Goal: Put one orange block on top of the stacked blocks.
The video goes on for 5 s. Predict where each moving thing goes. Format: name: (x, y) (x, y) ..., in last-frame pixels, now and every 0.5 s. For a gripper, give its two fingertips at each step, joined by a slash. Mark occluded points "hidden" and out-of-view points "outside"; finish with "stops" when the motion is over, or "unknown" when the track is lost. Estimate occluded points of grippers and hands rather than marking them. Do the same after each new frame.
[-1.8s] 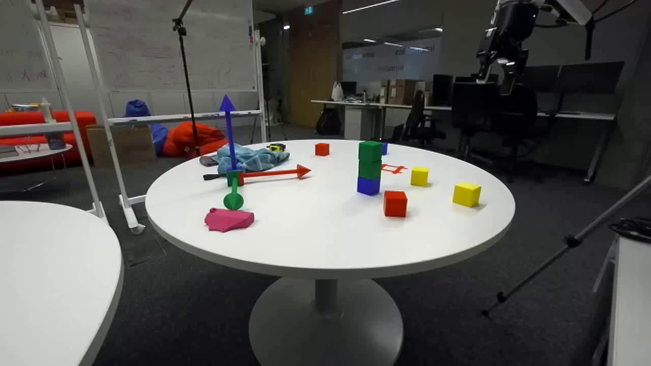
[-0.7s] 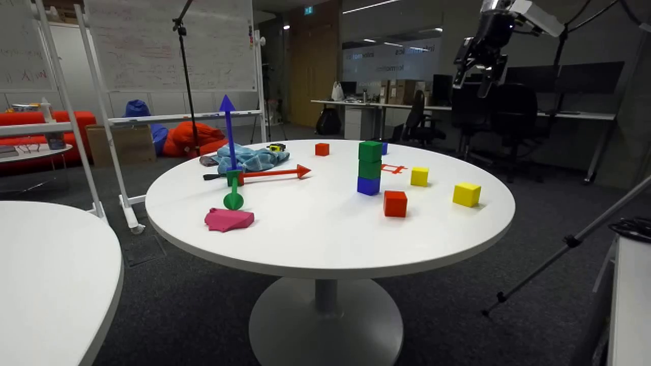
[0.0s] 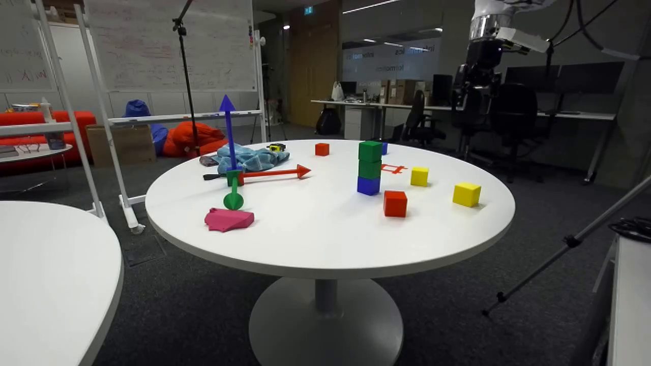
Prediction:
gripper: (482, 113)/(460, 110) (474, 108)/(458, 104) (429, 142)/(409, 133) (416, 167)/(392, 153) (409, 164)/(382, 150) (405, 174)/(378, 161) (408, 187)/(380, 173) (411, 190)/(381, 176) (425, 193)/(392, 180) (432, 187)/(397, 174) (432, 187)/(397, 174)

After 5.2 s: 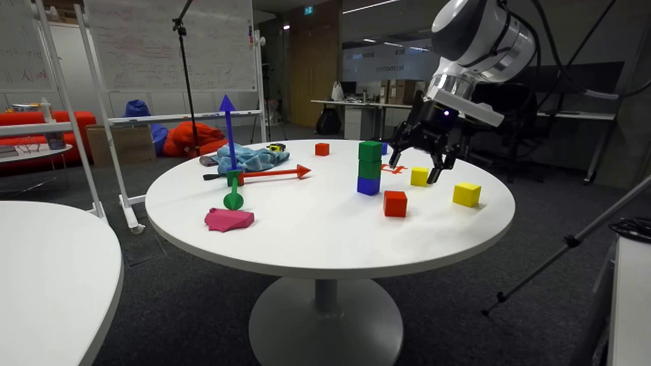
gripper: (427, 184)/(393, 170) (420, 179)/(387, 166) (413, 176)/(381, 166) (406, 171)/(375, 164) (405, 171)/(374, 165) (407, 174)/(374, 170) (412, 179)/(379, 176) (408, 188)/(375, 186) (405, 196)/(372, 194) stops

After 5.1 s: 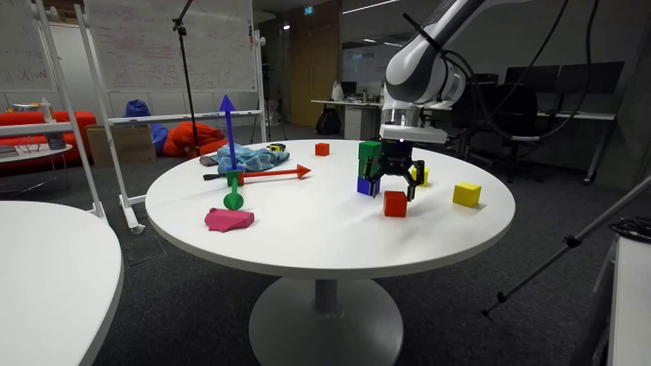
orange block: (395, 203) (391, 203) (393, 199) (405, 182) (412, 161) (418, 138) (423, 113) (416, 100) (397, 102) (384, 108) (378, 110)
gripper: (407, 201)/(374, 198) (400, 204)/(380, 202) (401, 200)/(382, 198) (413, 184)/(393, 180) (422, 166)/(403, 160) (424, 140)/(406, 133) (439, 117)/(420, 113) (426, 97)/(406, 95) (406, 103)/(386, 102) (392, 109)/(373, 108) (387, 110)/(369, 109)

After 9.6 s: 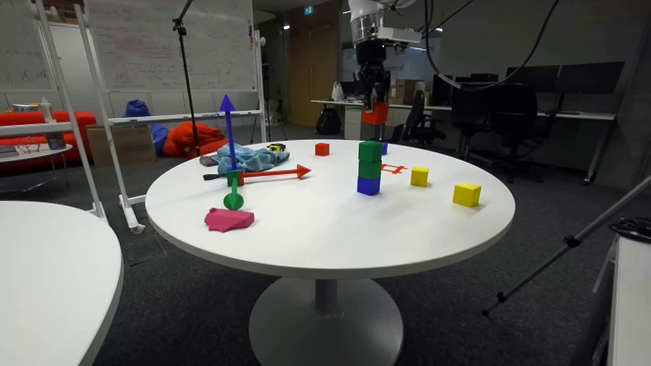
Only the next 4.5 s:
orange block: (374, 113) (374, 116) (374, 119) (372, 119) (370, 124) (369, 129) stops
gripper: (381, 111)/(370, 113) (380, 117)/(370, 118) (381, 118)/(371, 120) (378, 118)/(368, 119) (375, 123)/(365, 125) (375, 128)/(365, 129) (377, 132)/(366, 133) (378, 132)/(367, 133) (381, 129)/(363, 130) (380, 116)/(360, 115)

